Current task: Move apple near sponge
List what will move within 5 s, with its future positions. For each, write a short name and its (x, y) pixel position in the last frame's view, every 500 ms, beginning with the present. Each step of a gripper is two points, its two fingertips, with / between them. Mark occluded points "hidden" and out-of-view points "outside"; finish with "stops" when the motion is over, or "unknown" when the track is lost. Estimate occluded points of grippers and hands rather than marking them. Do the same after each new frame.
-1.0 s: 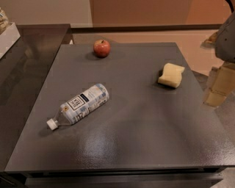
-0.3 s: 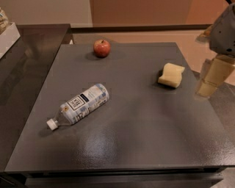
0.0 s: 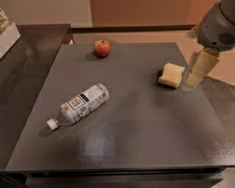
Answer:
robot gripper with beige fingers: (187, 88)/(188, 35) (168, 75)/(174, 30) (148, 65)/(158, 26) (132, 59)/(145, 25) (117, 56)/(132, 26) (108, 55)/(124, 28) (100, 55)/(116, 30) (95, 55)/(111, 33) (91, 57)/(106, 36) (94, 54)/(102, 41) (98, 52)/(104, 42)

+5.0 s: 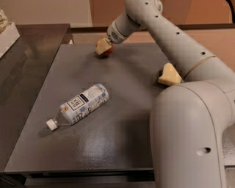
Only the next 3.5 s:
red apple: (105, 47) (114, 46) (126, 47) (137, 51) (147, 56) (155, 59) stops
robot gripper with beige fingers: (98, 52)/(104, 42) (107, 51)/(113, 40) (120, 52)/(125, 41) (129, 56)/(135, 45) (139, 60)/(145, 49) (147, 64)/(152, 53) stops

